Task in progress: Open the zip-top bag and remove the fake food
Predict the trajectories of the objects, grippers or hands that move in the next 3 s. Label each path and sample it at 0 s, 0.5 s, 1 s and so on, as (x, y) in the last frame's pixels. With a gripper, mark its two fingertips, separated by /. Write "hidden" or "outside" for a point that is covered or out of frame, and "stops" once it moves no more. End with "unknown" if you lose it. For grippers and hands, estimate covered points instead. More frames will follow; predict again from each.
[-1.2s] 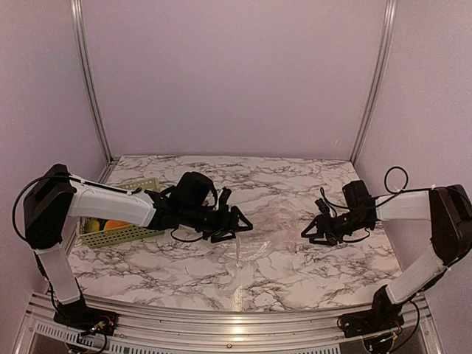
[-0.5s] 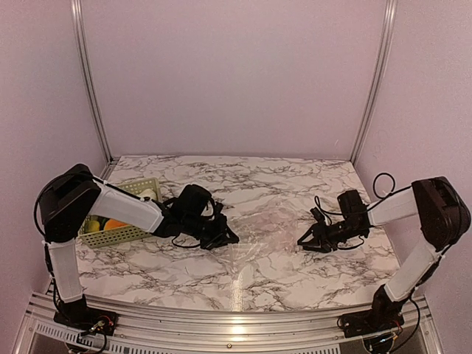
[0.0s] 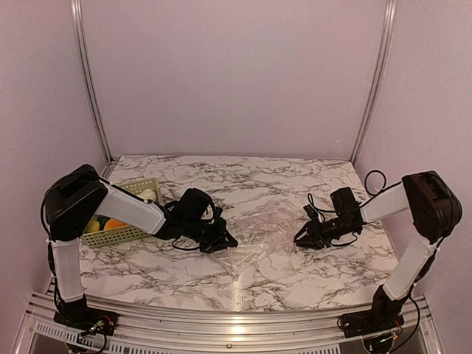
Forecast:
clear zip-top bag: (260, 236) (260, 233) (260, 224) (276, 198) (281, 191) stops
robot's left gripper: (237, 245)/(237, 245) (232, 241)/(232, 241) (217, 235)/(217, 235) (243, 180)/(256, 173) (190, 174)/(213, 164) (149, 166)/(174, 155) (135, 203)/(160, 194)
robot's right gripper: (293, 240)/(297, 244) (294, 241)/(294, 241) (312, 232)/(312, 232) (316, 214)/(316, 214) (324, 202)/(331, 210) (330, 185)/(343, 196) (320, 195)/(333, 201)

